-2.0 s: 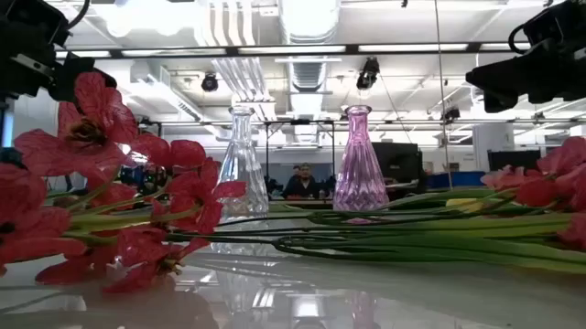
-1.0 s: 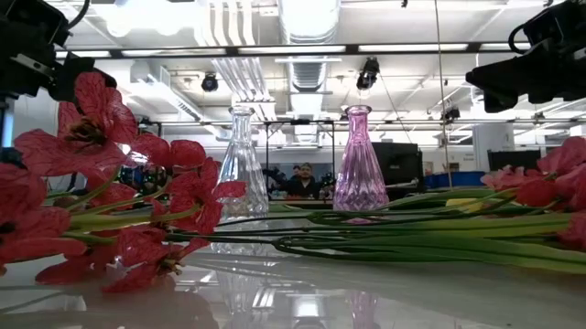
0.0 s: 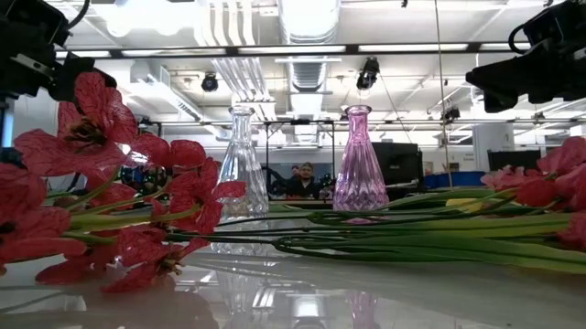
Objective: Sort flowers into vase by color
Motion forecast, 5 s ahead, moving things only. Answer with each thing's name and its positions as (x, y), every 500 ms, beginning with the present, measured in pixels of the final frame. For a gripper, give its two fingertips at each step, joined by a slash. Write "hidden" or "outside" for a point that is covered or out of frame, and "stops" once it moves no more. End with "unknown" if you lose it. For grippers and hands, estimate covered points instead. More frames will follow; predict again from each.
yellow tulip: (478, 205) (478, 205) (478, 205) (478, 205) (478, 205) (478, 205) (461, 160) (413, 25) (368, 20) (356, 26) (349, 27)
robot's right gripper: (472, 75)/(468, 78) (472, 75)/(468, 78) (469, 88)/(467, 95) (511, 138)/(511, 140) (519, 181)/(525, 181) (494, 206)/(500, 205) (475, 189)/(476, 189) outside outside outside outside

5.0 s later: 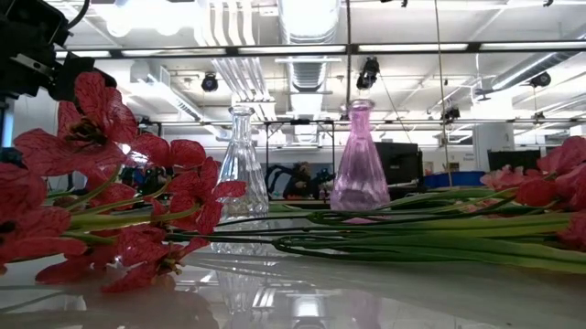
yellow tulip: (349, 27) (356, 24) (356, 44) (359, 60) (369, 73) stops
robot's right gripper: outside outside outside (372, 3)/(369, 20) (446, 65)/(439, 77) (411, 59)/(414, 62) (365, 108)/(372, 109) (302, 144)/(307, 147) (289, 172)/(293, 175) (275, 188)/(281, 188) (279, 194)/(282, 194)

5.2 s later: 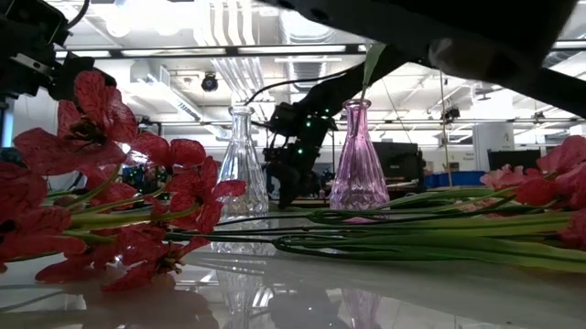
pink glass vase: (359, 168) (359, 168) (359, 168) (359, 168) (359, 168) (359, 168) (345, 166) stops
yellow tulip: (369, 78) (369, 78) (369, 78) (369, 78) (369, 78) (368, 79) (353, 78) (352, 76) (353, 73) stops
yellow tulip: (286, 209) hidden hidden hidden (362, 23) (359, 37) (346, 50) (341, 61) (336, 72) (333, 79) (333, 79)
robot's left gripper: (87, 64)/(41, 39) (87, 64)/(41, 39) (87, 64)/(41, 39) (87, 64)/(41, 39) (87, 64)/(41, 39) (87, 64)/(41, 39) (93, 50)/(49, 24) (93, 15)/outside outside outside outside
robot's right gripper: (283, 194)/(283, 194) (275, 99)/(275, 99) outside outside outside outside outside outside outside outside outside

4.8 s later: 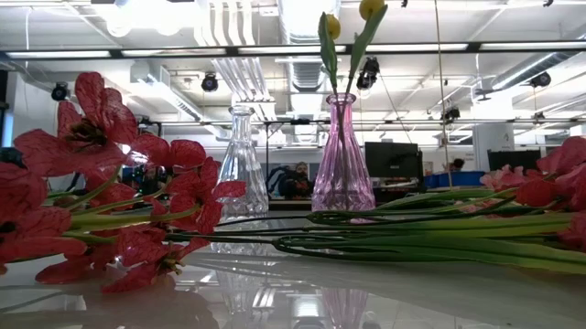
pink blossom sprig: (496, 187) (496, 187) (496, 187) (496, 187) (496, 187) (496, 187) (496, 187) (490, 168) (485, 150) (479, 131) (463, 69)
robot's left gripper: outside outside (109, 113)/(68, 84) (128, 161)/(91, 154) (179, 147)/(152, 140) (142, 137)/(122, 128) (140, 148)/(121, 138) (145, 155)/(127, 146) (145, 114)/(125, 95) (152, 92)/(134, 70) (171, 43)/(161, 15)
robot's right gripper: outside outside outside/(492, 6) outside/(542, 27) (561, 68)/(557, 71) (482, 112)/(497, 113) (452, 175)/(467, 175) (439, 205)/(460, 204) (438, 189)/(439, 189) (425, 95)/(425, 95) outside

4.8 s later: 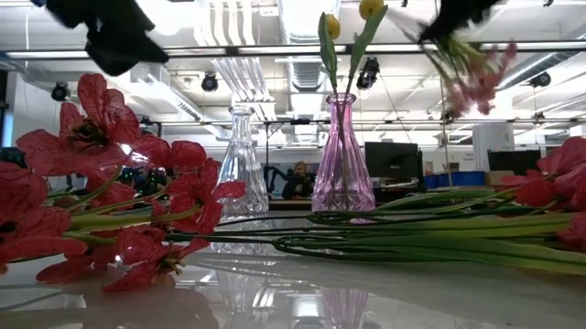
yellow tulip: (353, 71) (353, 71) (353, 72) (353, 71) (352, 72) (352, 72) (352, 72) (349, 70) (346, 66) (343, 63) (342, 62)
yellow tulip: (333, 79) (333, 79) (335, 79) (339, 78) (331, 76) (333, 77) (334, 78) (331, 74) (327, 70) (323, 66) (323, 66)
pink blossom sprig: (463, 69) hidden hidden (343, 6) (352, 15) (354, 27) (346, 31) (341, 32) (338, 32) (334, 32) (319, 35)
robot's left gripper: (163, 59)/(150, 32) (165, 47)/(156, 19) (167, 58)/(159, 33) (176, 31)/(169, 2) (187, 4)/outside (192, 19)/outside (189, 16)/outside (186, 24)/outside (162, 43)/(153, 15) (158, 49)/(149, 22) (148, 65)/(141, 41)
robot's right gripper: (420, 31)/(420, 31) outside outside outside outside outside outside outside outside outside outside

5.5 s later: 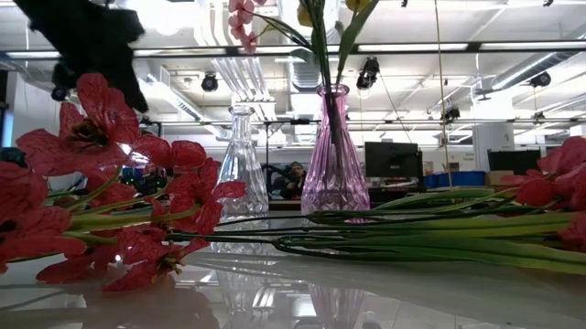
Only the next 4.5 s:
robot's left gripper: (133, 114)/(143, 108) (159, 168)/(176, 168) (160, 207)/(178, 210) (175, 204)/(175, 204) (196, 71)/(196, 71) outside outside outside outside outside

